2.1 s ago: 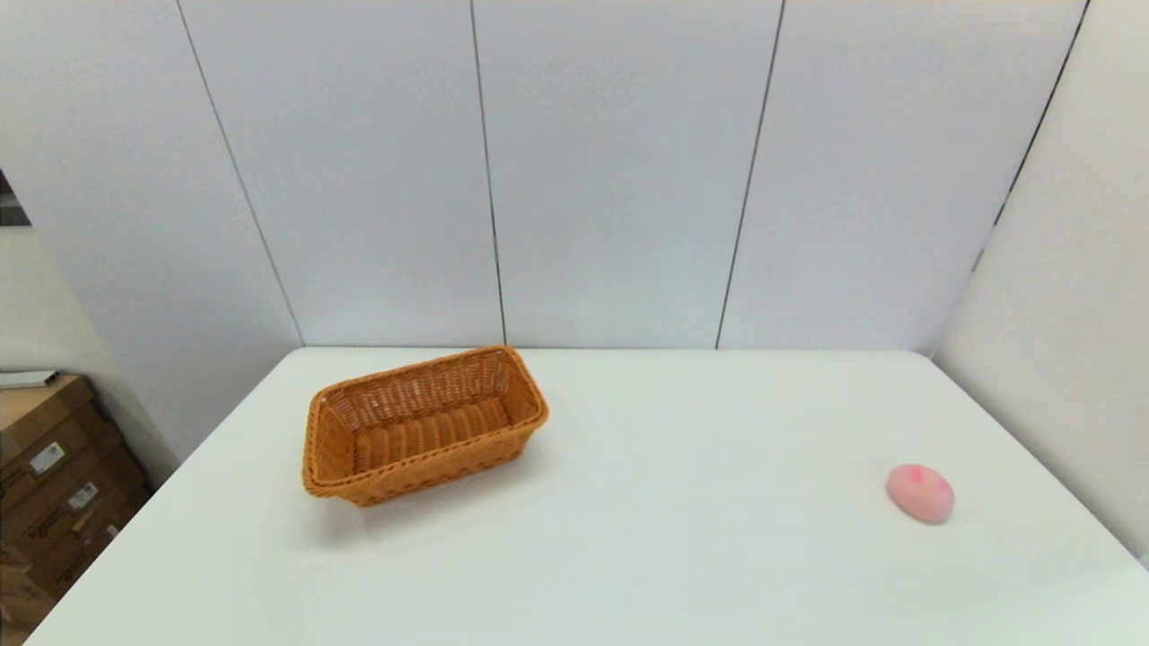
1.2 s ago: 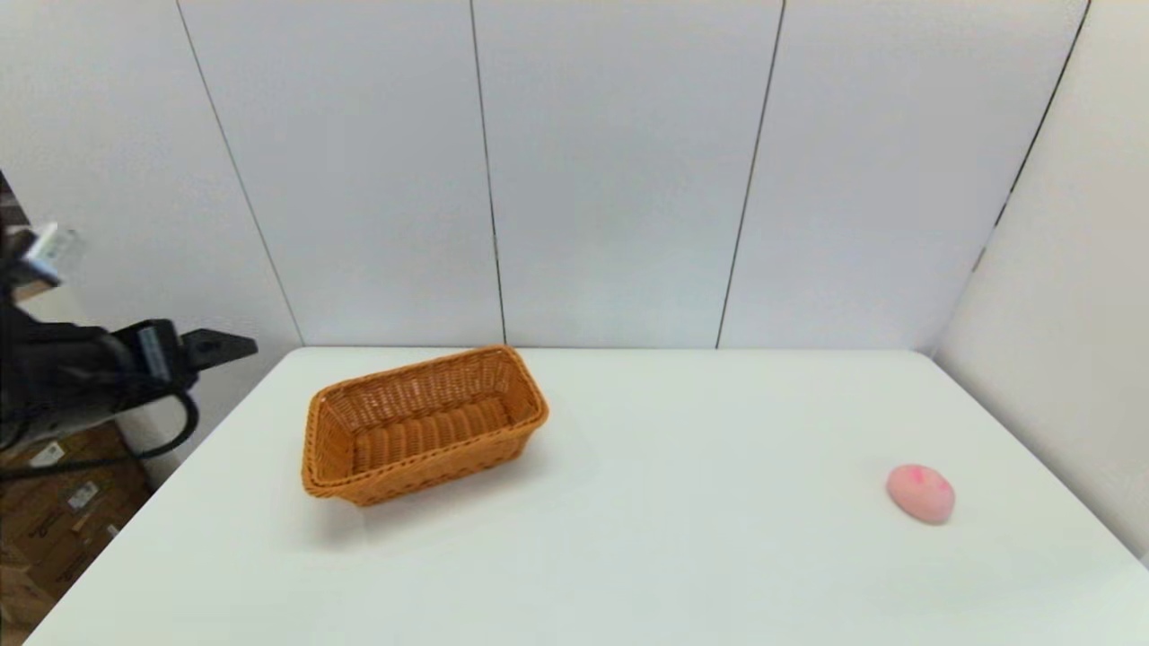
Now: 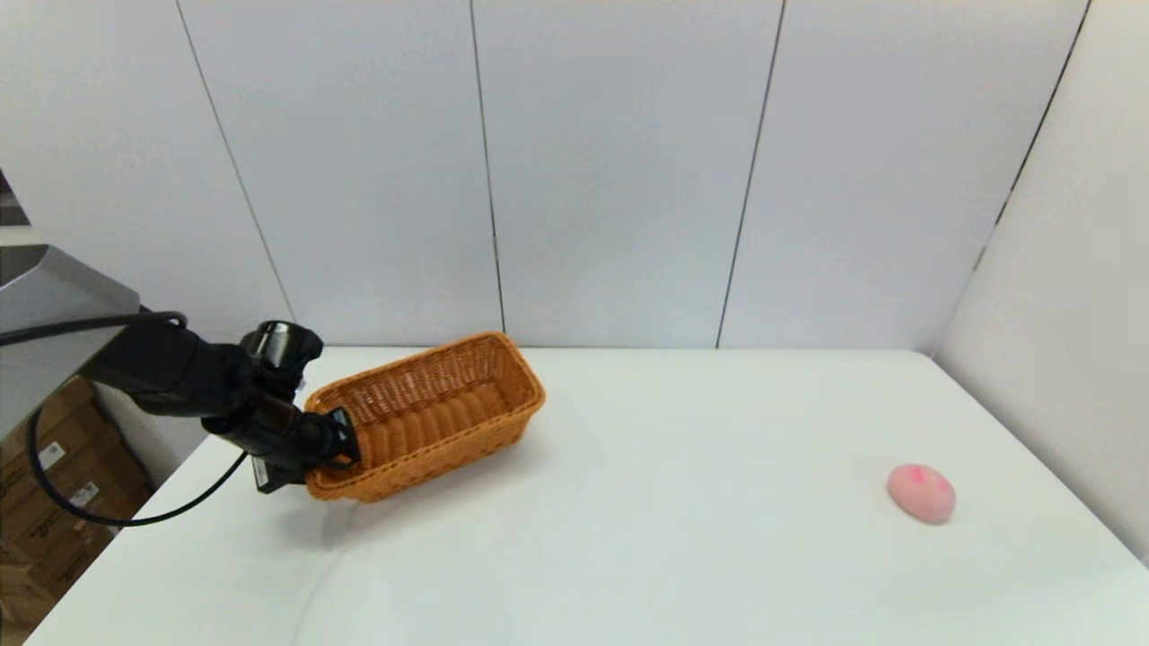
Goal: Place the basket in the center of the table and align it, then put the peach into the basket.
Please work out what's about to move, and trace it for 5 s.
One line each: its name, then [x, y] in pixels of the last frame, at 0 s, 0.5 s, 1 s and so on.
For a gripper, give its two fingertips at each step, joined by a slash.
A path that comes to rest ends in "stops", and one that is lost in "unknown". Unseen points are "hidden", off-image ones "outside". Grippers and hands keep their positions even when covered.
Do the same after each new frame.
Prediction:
wicker basket: [424, 416] [432, 427] [447, 404] [527, 406] [594, 458] [610, 508] [618, 526] stops
left gripper: [359, 459]/[348, 467] [357, 454]/[348, 461] [373, 422]/[363, 431] [439, 440]/[428, 449] [492, 474]/[482, 480] [509, 505]/[490, 511] [523, 496]/[478, 507] [469, 478]/[414, 494] [321, 509]/[287, 521] [173, 539]/[161, 549] [52, 635]/[47, 644]

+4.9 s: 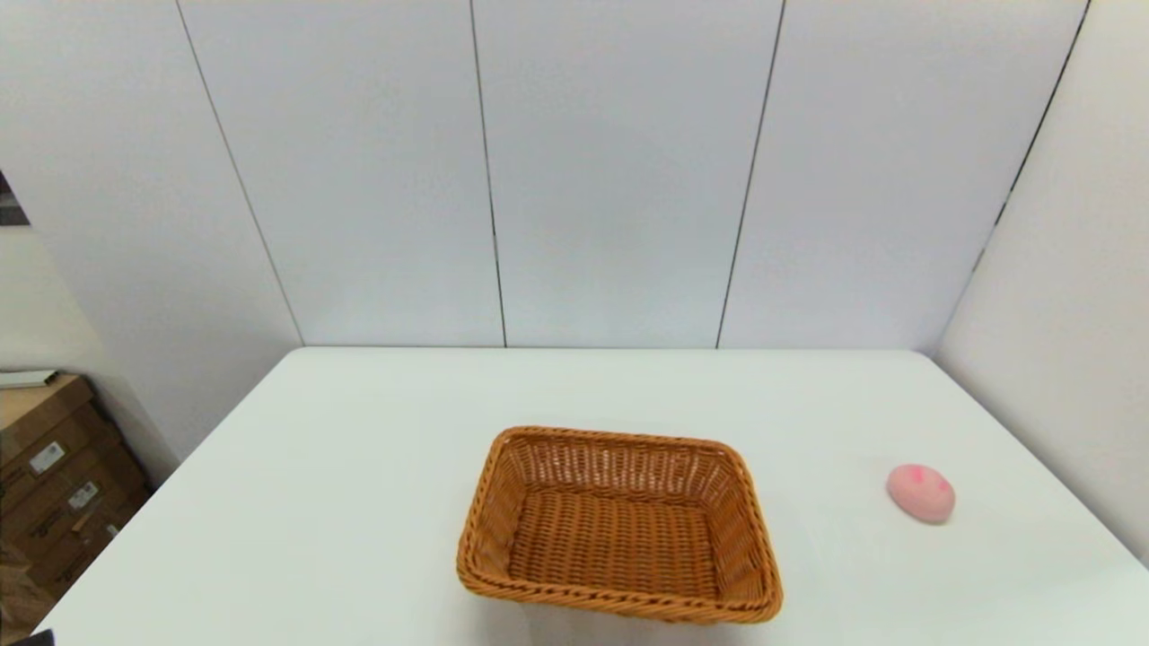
pink peach: [921, 492] [921, 492] [921, 492] [921, 492] [921, 492] [921, 492] [921, 492] [921, 492] [928, 484] [938, 473] [933, 447]
right gripper: outside outside outside outside outside [1054, 517]/[1056, 510] [917, 432]/[938, 420] [891, 455]/[935, 445] [901, 466]/[946, 457] [919, 461]/[953, 454] [920, 439]/[950, 431]

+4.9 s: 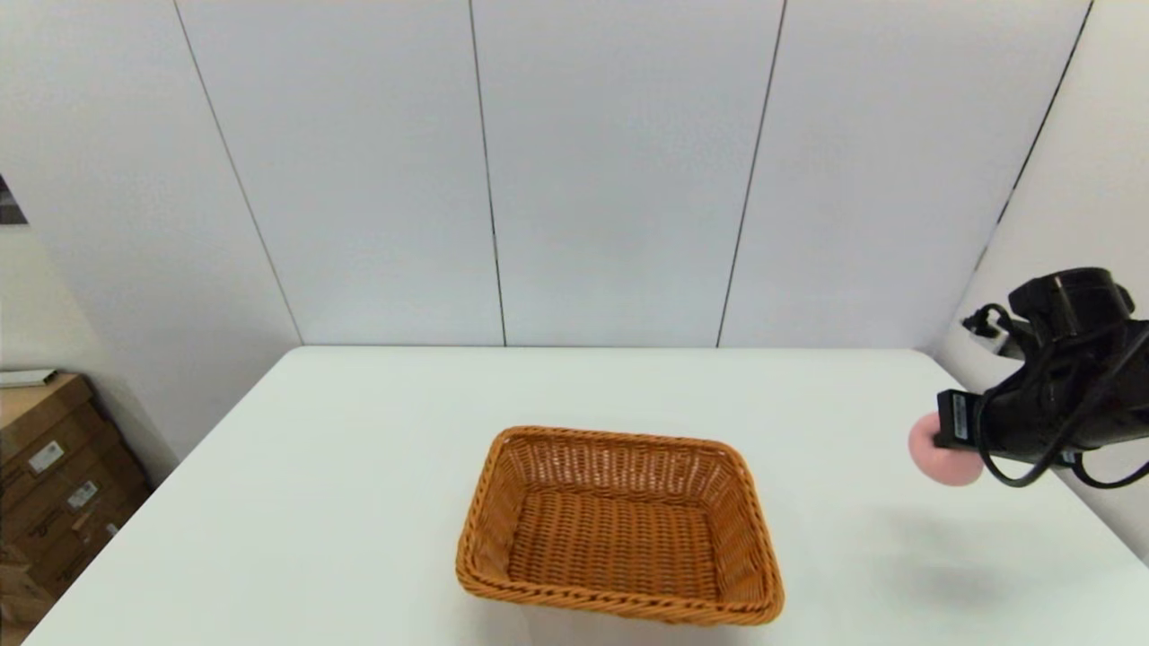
pink peach: [946, 449] [849, 440] [773, 467] [703, 503] [643, 535] stops
right gripper: [934, 440]/[962, 432] [829, 432]/[867, 419] [750, 448]/[796, 432] [677, 471]/[732, 453] [634, 481]/[692, 462] [783, 411]/[802, 401] [911, 409]/[916, 402] [1010, 446]/[1013, 439] [1047, 474]/[1050, 467] outside outside

